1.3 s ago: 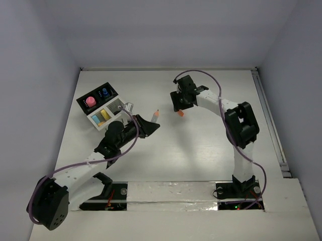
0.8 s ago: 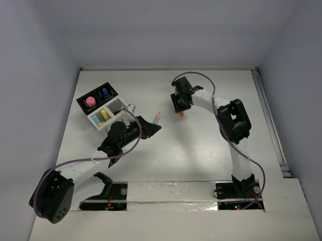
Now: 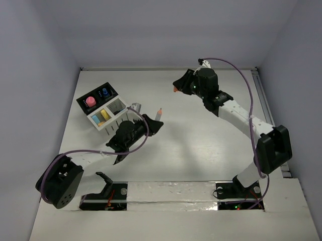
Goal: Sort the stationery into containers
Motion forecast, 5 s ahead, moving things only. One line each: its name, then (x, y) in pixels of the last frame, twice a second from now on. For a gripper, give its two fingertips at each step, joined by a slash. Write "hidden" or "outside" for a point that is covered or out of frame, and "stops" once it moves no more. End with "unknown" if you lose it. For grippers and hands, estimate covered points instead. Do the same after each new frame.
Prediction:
grey highlighter with orange tip: (158, 116) (156, 111) (157, 112) (157, 112) (157, 111) (156, 111) (156, 110) (157, 110) (158, 111) (156, 110) (145, 108)
orange highlighter cap: (176, 89) (166, 98) (163, 100) (162, 99) (158, 102) (158, 103) (157, 102) (158, 102) (160, 103) (157, 102) (145, 99)
robot's left gripper: (161, 122)/(162, 122) (158, 115)/(160, 116) (159, 116)/(161, 116) (159, 116)/(162, 116) (159, 115)/(161, 115) (157, 114)/(160, 114) (157, 113)/(159, 113) (157, 113)/(160, 113) (158, 113)/(160, 113) (156, 107)/(160, 107) (114, 100)/(130, 99)
robot's right gripper: (174, 83)/(177, 84) (165, 93)/(167, 94) (161, 95)/(163, 97) (160, 94)/(162, 96) (156, 97)/(159, 98) (156, 98)/(159, 99) (155, 98)/(158, 100) (157, 99)/(159, 100) (157, 100)/(159, 102) (156, 101)/(158, 102) (148, 93)/(150, 94)

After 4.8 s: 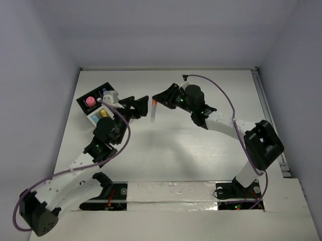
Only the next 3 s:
grey highlighter with orange tip: (153, 111) (134, 103) (111, 106) (103, 109) (108, 119) stops
orange highlighter cap: (154, 101) (134, 95) (109, 99) (101, 104) (106, 115) (103, 114) (105, 113)
robot's left gripper: (134, 96)/(147, 96) (93, 98)/(111, 96) (79, 106)/(101, 102) (80, 107)/(102, 103) (79, 108)/(101, 103) (96, 102)/(118, 99) (106, 99)/(126, 97)
robot's right gripper: (152, 98)/(154, 99) (132, 92)/(134, 92) (96, 91)/(98, 90) (97, 100)/(99, 99) (94, 106)/(103, 100) (126, 77)/(141, 71) (206, 112)/(221, 115)

